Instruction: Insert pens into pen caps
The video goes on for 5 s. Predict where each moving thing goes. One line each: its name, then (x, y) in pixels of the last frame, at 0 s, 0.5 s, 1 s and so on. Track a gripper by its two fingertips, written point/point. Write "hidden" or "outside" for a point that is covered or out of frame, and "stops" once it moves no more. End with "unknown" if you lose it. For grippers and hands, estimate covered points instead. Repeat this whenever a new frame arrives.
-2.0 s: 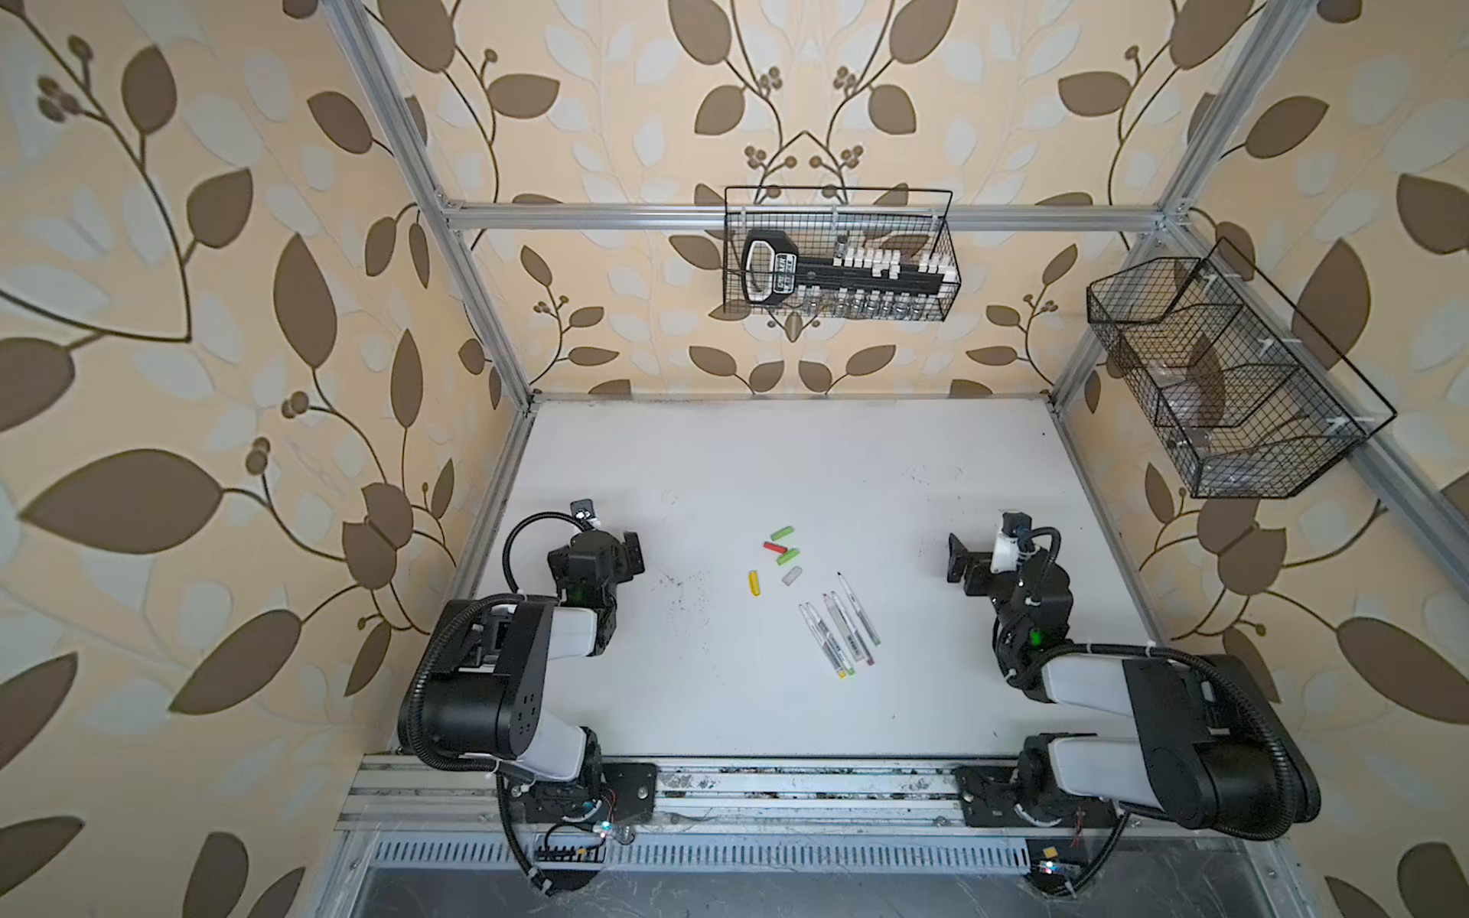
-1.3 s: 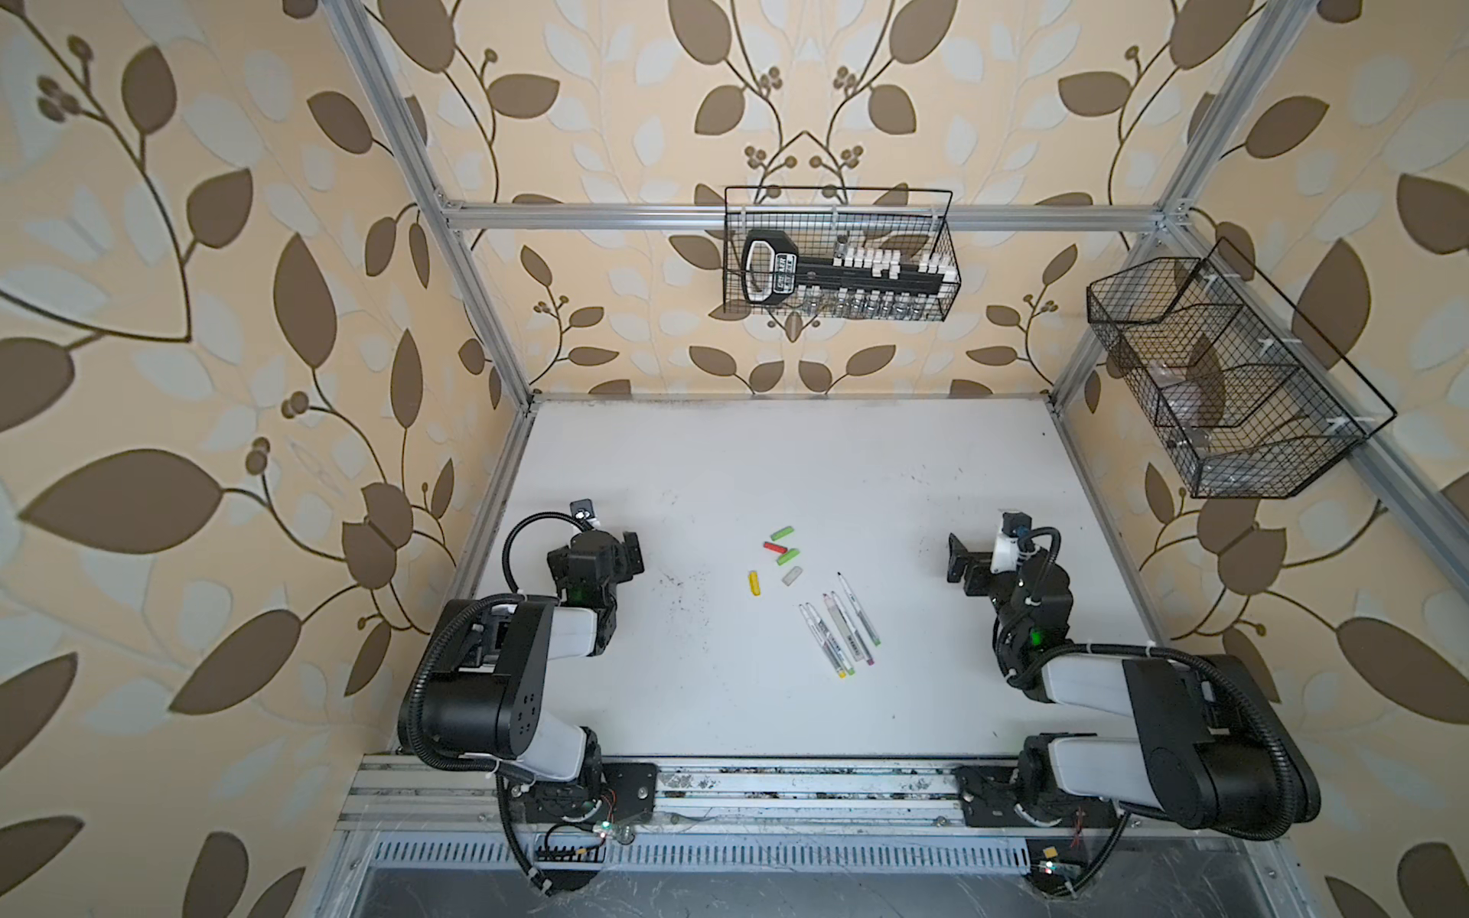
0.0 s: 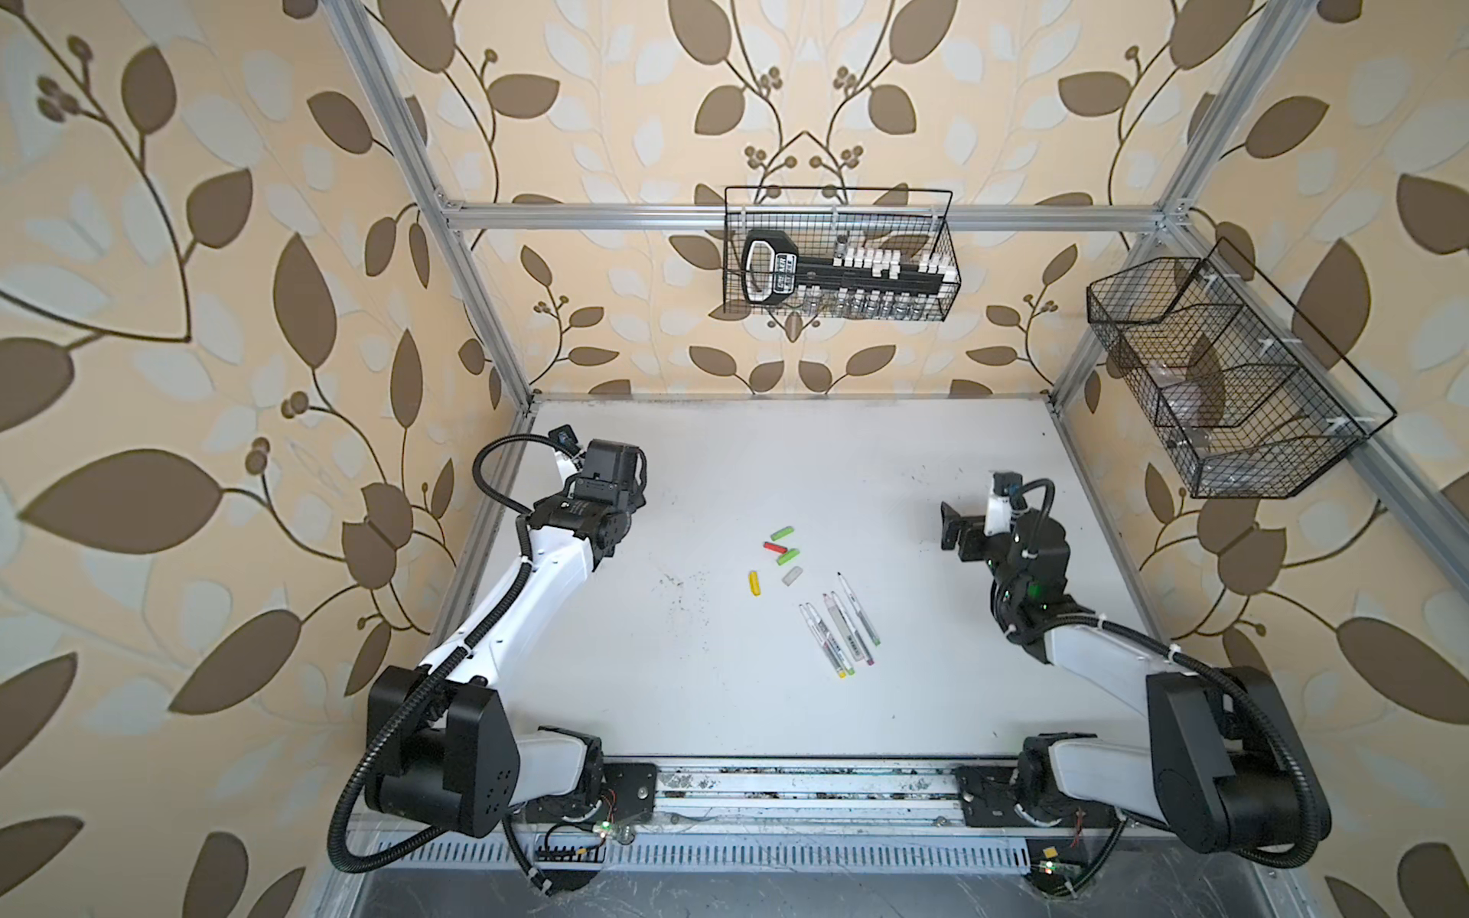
robot's left gripper: (557, 510)/(615, 485) (623, 552)/(680, 534) (653, 562)/(705, 542) (632, 564)/(687, 543) (585, 565)/(643, 538) (581, 563)/(639, 535) (585, 565)/(642, 537) (605, 563)/(658, 534) (633, 555)/(681, 526) stops
robot's right gripper: (943, 503)/(1000, 500) (872, 494)/(919, 480) (849, 601)/(878, 588) (808, 593)/(835, 579) (743, 586)/(765, 572) (747, 599)/(765, 588) (750, 598)/(760, 592) (744, 602)/(751, 597) (743, 575)/(750, 571) (741, 598)/(763, 586) (728, 597)/(755, 584)

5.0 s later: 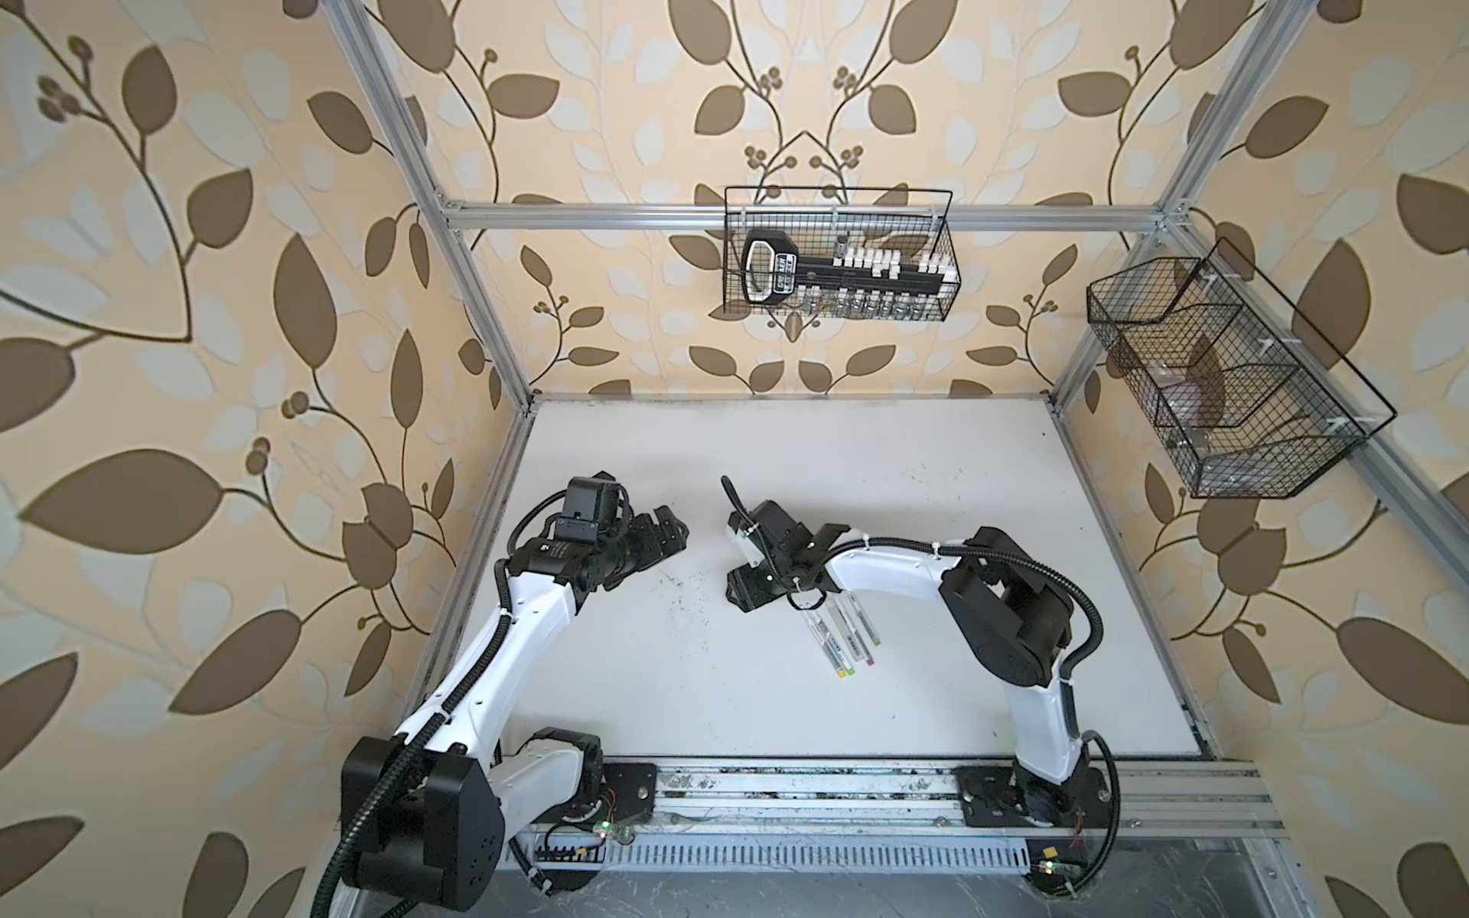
yellow pen cap: hidden hidden hidden (751, 620) (745, 634) (742, 638) (741, 636) (745, 634) (743, 591) (741, 573) (739, 572)
robot's left gripper: (636, 558)/(685, 530) (634, 559)/(683, 532) (635, 557)/(683, 530) (664, 555)/(705, 528) (669, 552)/(708, 526) (657, 563)/(699, 535) (655, 566)/(698, 538) (658, 588)/(698, 558) (688, 574)/(719, 550) (725, 554)/(740, 546) (738, 550)/(741, 549)
robot's right gripper: (728, 597)/(755, 584) (730, 596)/(745, 588) (739, 593)/(745, 589) (744, 594)/(750, 591) (743, 606)/(756, 594) (742, 646)/(755, 631) (749, 645)/(753, 639) (749, 645)/(750, 643) (748, 597)/(750, 596) (746, 584)/(747, 583) (742, 577)/(743, 576)

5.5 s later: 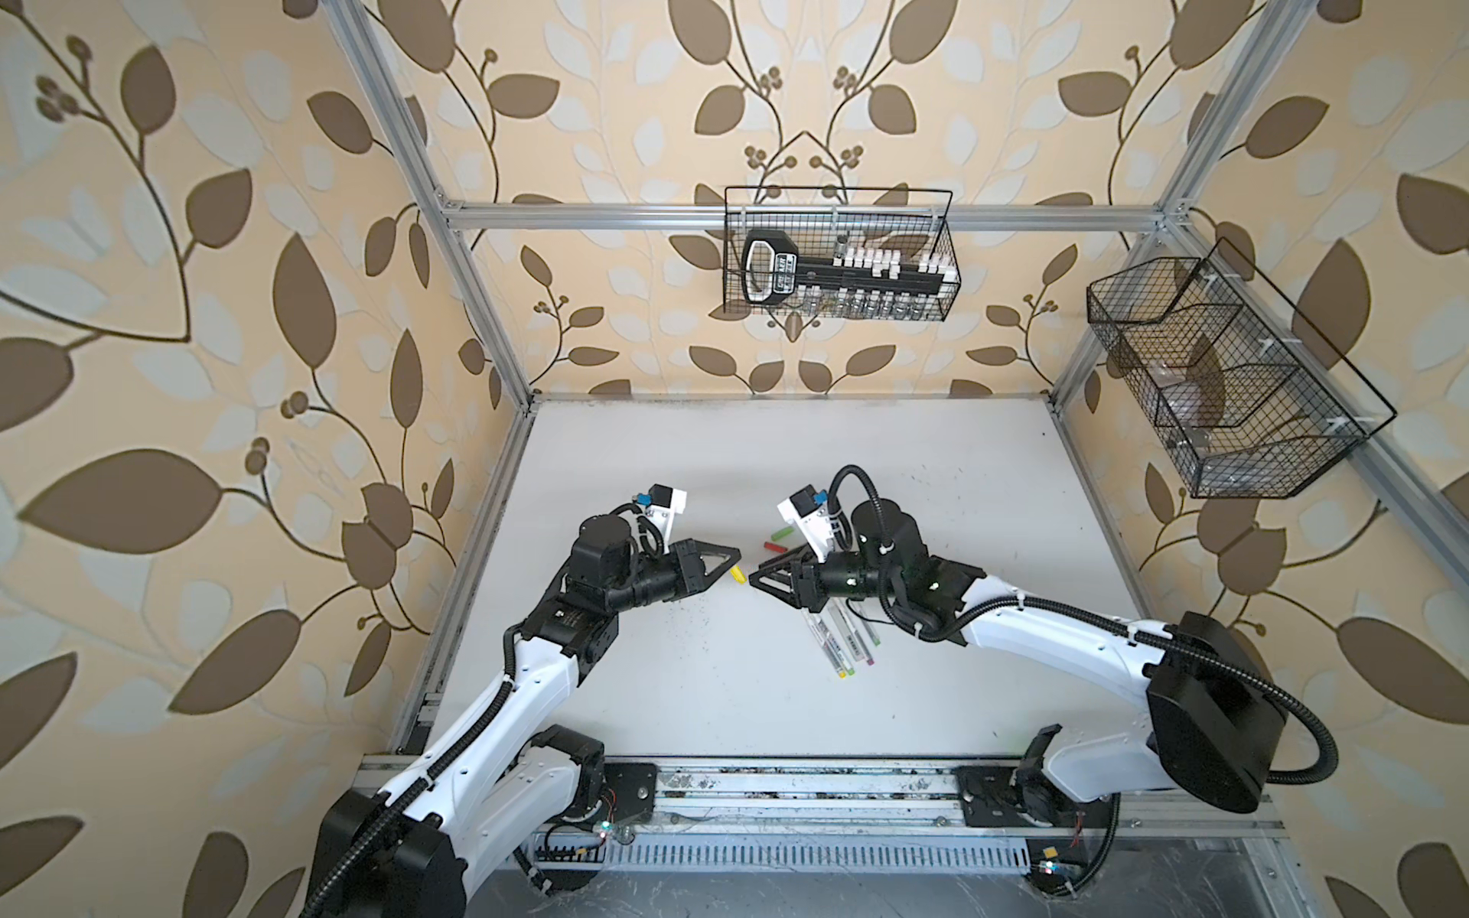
yellow pen cap: (737, 571) (714, 571) (712, 574) (712, 574) (714, 574) (728, 546) (731, 535) (732, 531) (733, 533) stops
white pen with gray end: (858, 610) (858, 610) (858, 610) (858, 610) (861, 604) (815, 588) (788, 584) (775, 583) stops
robot's left gripper: (733, 554)/(736, 553) (710, 555)/(715, 554) (710, 557)/(714, 555) (710, 556)/(714, 555) (711, 556)/(716, 555) (726, 529)/(730, 528) (727, 509)/(730, 509) (729, 508)/(732, 508) (730, 511)/(733, 511) (733, 515)/(736, 514) (738, 520)/(741, 520)
robot's right gripper: (752, 580)/(761, 571) (839, 598)/(865, 590) (868, 624)/(888, 616) (862, 620)/(878, 613) (860, 605)/(863, 604) (817, 594)/(819, 592) (784, 598)/(786, 596) (777, 593)/(779, 591) stops

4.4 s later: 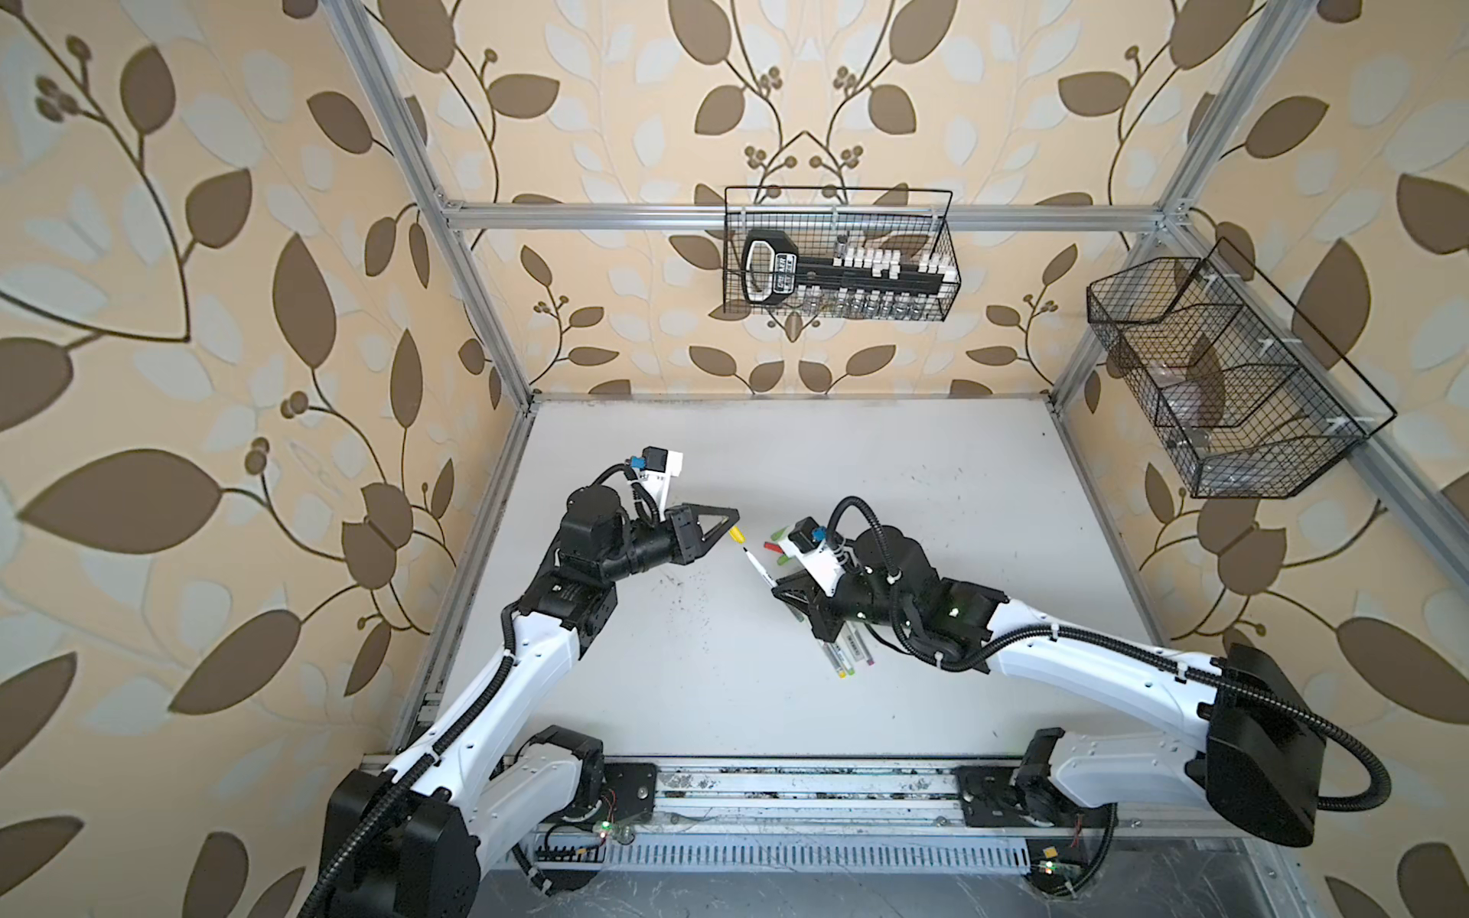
yellow pen cap: (737, 535) (740, 539) (745, 547) (748, 549) (748, 535) (748, 531) (744, 526) (805, 502) (892, 516) (923, 535) (924, 538)
white pen with gray end: (771, 581) (771, 581) (771, 579) (769, 576) (771, 566) (772, 563) (769, 559) (824, 535) (906, 547) (936, 565) (936, 568)
robot's left gripper: (733, 514)/(736, 514) (737, 519)/(740, 519) (745, 530)/(748, 530) (748, 531)/(751, 531) (748, 519)/(752, 520) (747, 507)/(751, 508) (751, 529)/(763, 531) (722, 538)/(761, 542) (694, 553)/(741, 558) stops
robot's right gripper: (774, 592)/(776, 590) (775, 591)/(776, 588) (773, 587)/(775, 585) (770, 580)/(772, 578) (766, 567)/(768, 566) (765, 554)/(766, 552) (761, 561)/(762, 560) (807, 541)/(808, 540) (923, 555)/(924, 555) (935, 567)/(939, 566) (932, 571)/(944, 568)

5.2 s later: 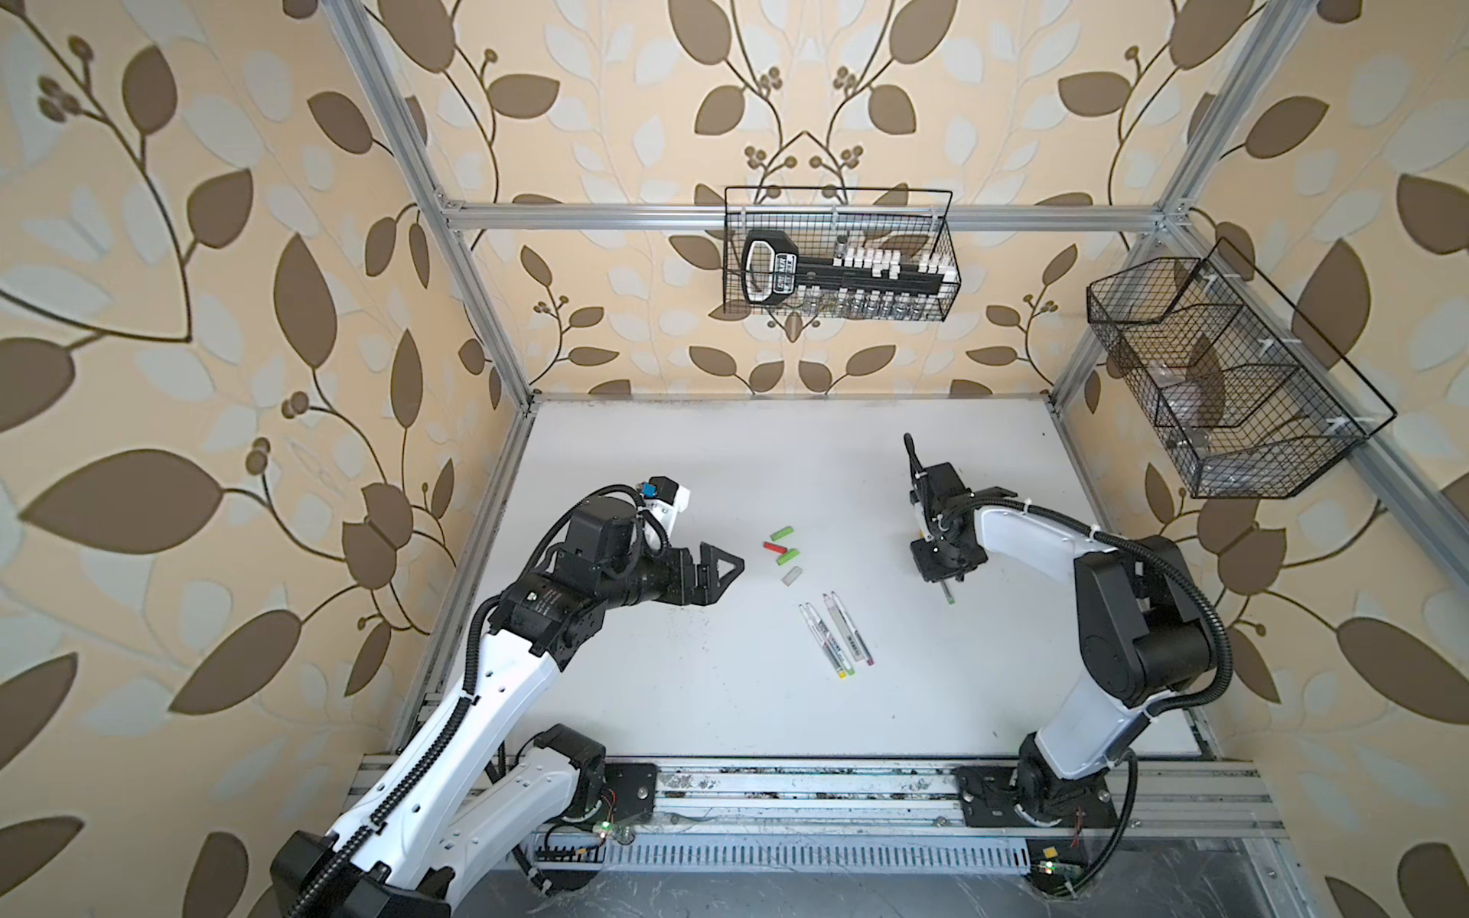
robot's left gripper: (694, 560)/(742, 565) (685, 557)/(736, 560) (668, 550)/(722, 547) (661, 548)/(717, 544) (661, 548)/(717, 544) (661, 548)/(717, 544) (661, 548)/(717, 544) (661, 547)/(717, 544) (661, 547)/(716, 544) (663, 548)/(717, 543) (686, 560)/(734, 550)
robot's right gripper: (929, 572)/(946, 567) (860, 568)/(901, 548) (786, 582)/(818, 570) (770, 578)/(798, 573) (772, 577)/(801, 571) (783, 579)/(813, 571) (794, 578)/(815, 572) (787, 577)/(808, 571) (794, 577)/(806, 573) (804, 582)/(810, 579) (779, 576)/(784, 572)

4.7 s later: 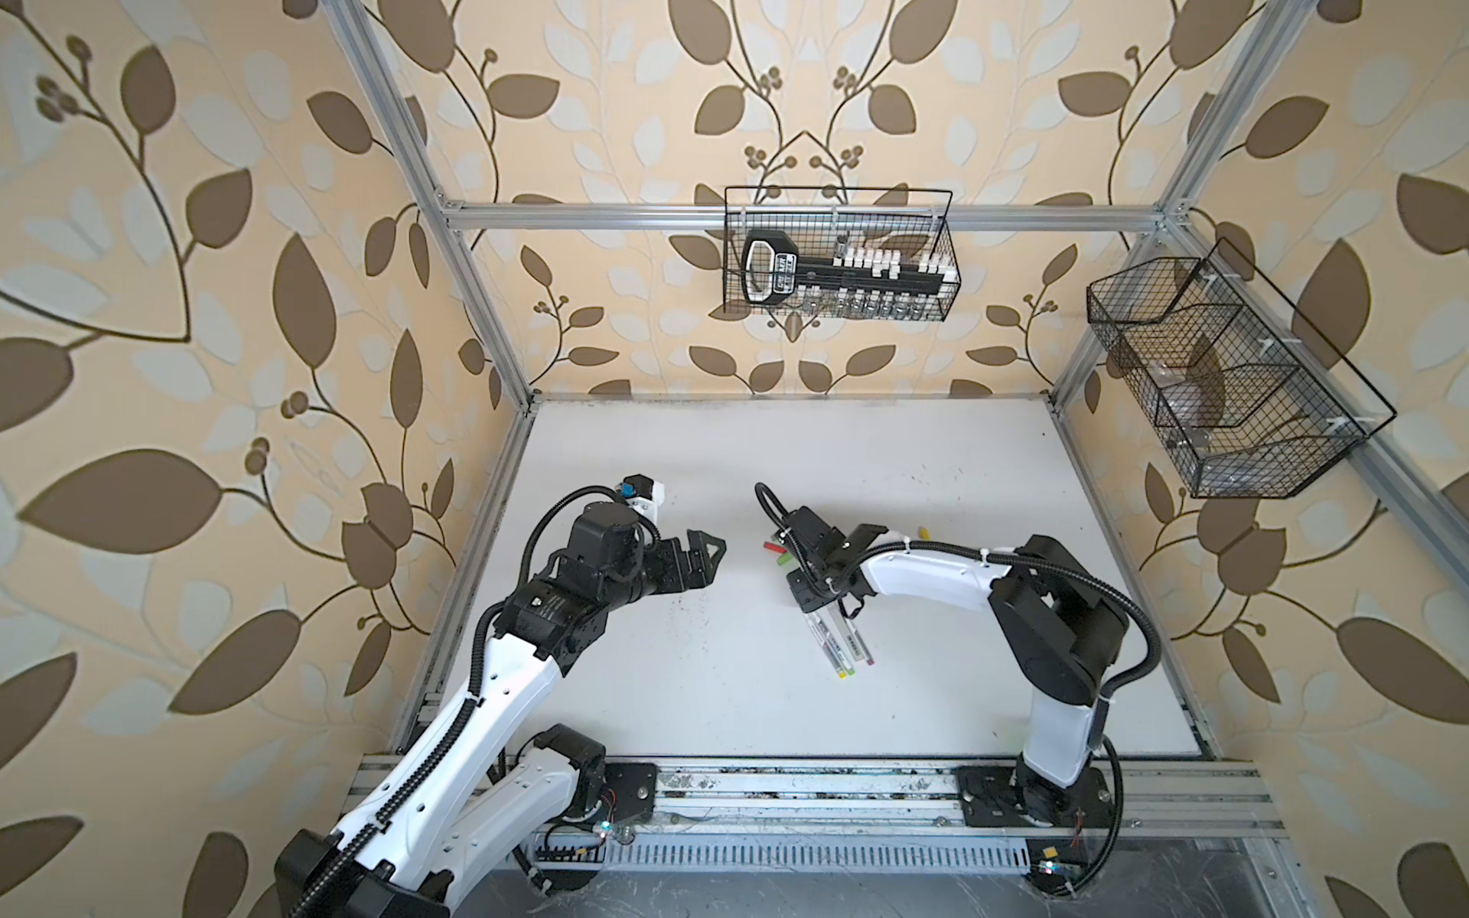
translucent pale pink pen cap: hidden hidden (734, 569) (734, 567) (722, 571) (707, 571) stops
robot's left gripper: (672, 553)/(724, 547) (697, 557)/(739, 548) (713, 556)/(735, 552) (730, 549)/(735, 548) (720, 554)/(724, 554) (700, 553)/(705, 553) stops
robot's right gripper: (808, 589)/(814, 586) (755, 582)/(759, 577) (737, 578)/(741, 572) (736, 574)/(740, 568) (747, 571)/(766, 554) (815, 595)/(828, 587) (832, 626)/(844, 618) stops

